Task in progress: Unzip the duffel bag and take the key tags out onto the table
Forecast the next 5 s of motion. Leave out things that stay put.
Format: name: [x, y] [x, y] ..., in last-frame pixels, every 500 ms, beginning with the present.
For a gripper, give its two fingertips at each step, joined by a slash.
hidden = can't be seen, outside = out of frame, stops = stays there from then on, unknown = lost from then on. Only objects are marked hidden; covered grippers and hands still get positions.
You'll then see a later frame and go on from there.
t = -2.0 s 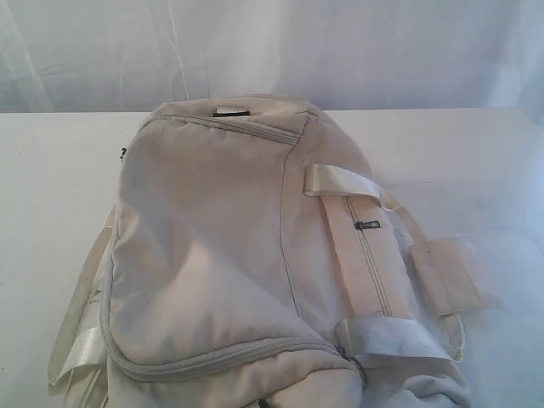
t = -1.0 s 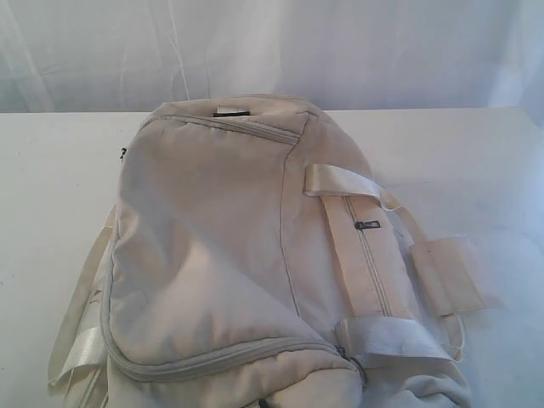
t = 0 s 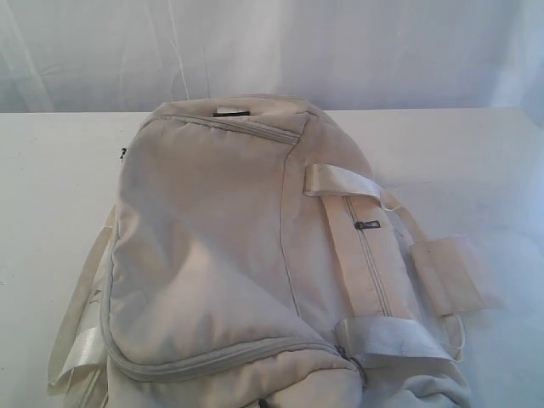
beige duffel bag: [259, 268] [259, 268] [259, 268] [259, 268] [259, 268] [259, 268] [255, 268] [249, 269] [242, 270] [202, 265] [188, 266]
robot's left gripper: outside outside outside outside [105, 290]/[104, 294] outside [305, 394]/outside outside [106, 396]/[108, 406] outside outside

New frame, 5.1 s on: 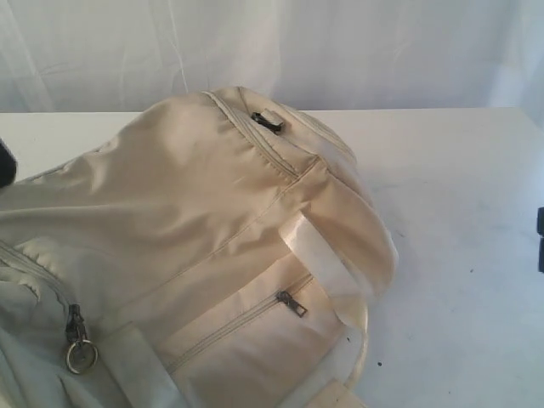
beige duffel bag: [187, 266] [187, 266] [189, 268] [203, 270] [234, 275] [256, 279] [247, 278] [244, 277] stops
robot's left gripper: outside outside outside outside/[4, 359] outside/[50, 320] [6, 291]/[33, 293] outside outside/[9, 262] outside stops
robot's right gripper: [541, 225]/[541, 225] [425, 118]/[445, 118] [315, 121]/[355, 109] [366, 159]/[371, 158] [435, 195]/[441, 194] [457, 240]/[463, 239] [440, 223]/[473, 218] [279, 149]/[308, 134] [118, 287]/[165, 246] [63, 301]/[129, 249] [58, 298]/[103, 265]

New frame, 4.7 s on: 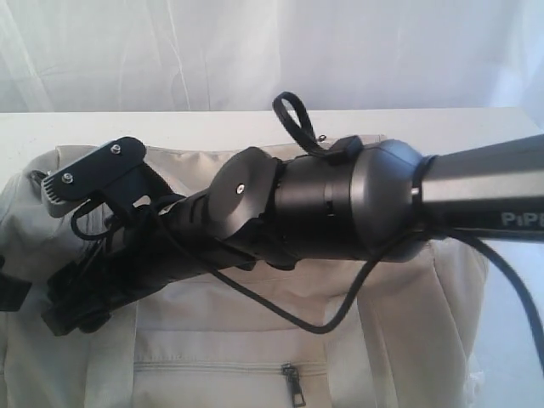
robot's right gripper: [56, 302]/[123, 252] [66, 275]/[82, 263] [51, 300]/[76, 279] [75, 321]/[84, 313] [76, 305]/[78, 303] [80, 243]/[81, 242] [88, 178]/[89, 178] [87, 154]/[89, 153] [91, 153]/[92, 152] [89, 152]/[90, 152] [100, 158]/[101, 158]

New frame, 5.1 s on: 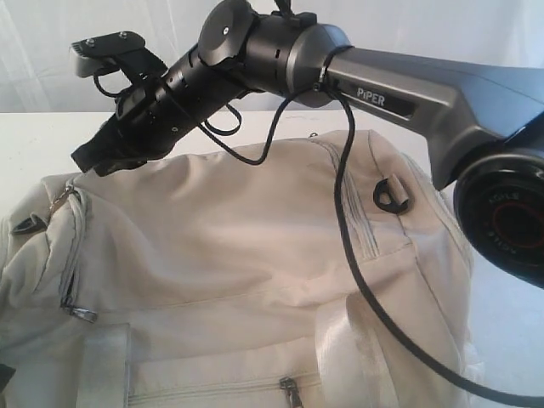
robot's left gripper: outside outside outside outside outside outside outside outside [10, 191]/[76, 191] [65, 217]/[104, 218] [52, 227]/[59, 228]
robot's right gripper: [95, 169]/[101, 167] [55, 185]/[75, 163] [52, 180]/[65, 148] [64, 222]/[51, 186] [55, 227]/[48, 205] [48, 208]/[48, 207] [79, 144]/[80, 143] [89, 127]/[90, 126] [78, 123]/[78, 122] [74, 124]/[75, 123] [90, 131]/[91, 130]

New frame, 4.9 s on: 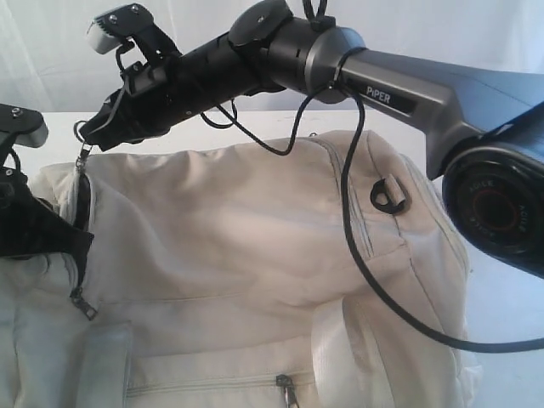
robot's left gripper: [61, 233]/[67, 234] [32, 224]/[39, 225] [29, 225]/[36, 226] [28, 227]/[35, 228] [27, 229]/[34, 231] [26, 231]/[33, 232] [26, 231]/[33, 232] [24, 231]/[32, 233] [20, 238]/[28, 239] outside/[43, 202] [183, 116]/[218, 139]
robot's right gripper: [87, 134]/[88, 133] [96, 113]/[97, 113] [159, 113]/[159, 112] [215, 111]/[215, 111] [260, 101]/[261, 100] [322, 102]/[323, 101] [372, 122]/[373, 122] [389, 126]/[390, 125] [402, 155]/[402, 155] [399, 155]/[400, 155] [384, 146]/[385, 145]

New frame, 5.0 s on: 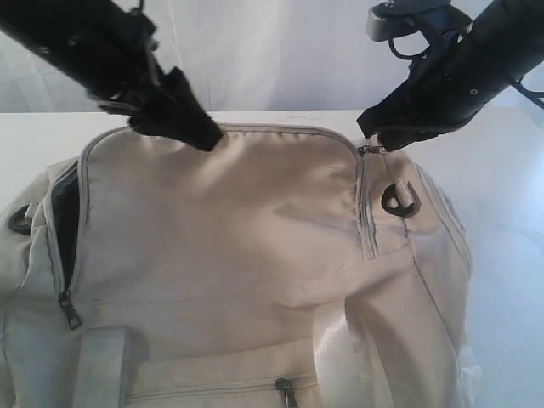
robot's left gripper: [183, 116]/[218, 139] [294, 114]/[326, 144] [318, 125]/[332, 137] [306, 118]/[310, 121] [309, 122]/[314, 124] [311, 138]/[315, 140] [327, 138]/[332, 139] [317, 130]/[321, 130] [312, 138]/[316, 139] [301, 137]/[305, 137] [299, 148]/[302, 149]
robot's right gripper: [384, 146]/[385, 145] [368, 140]/[369, 140] [372, 140]/[373, 140] [374, 153]/[375, 153] [396, 186]/[397, 186] [393, 175]/[394, 175] [371, 208]/[372, 208] [383, 216]/[384, 216] [392, 222]/[393, 222] [380, 163]/[428, 156] [347, 148]/[388, 142]

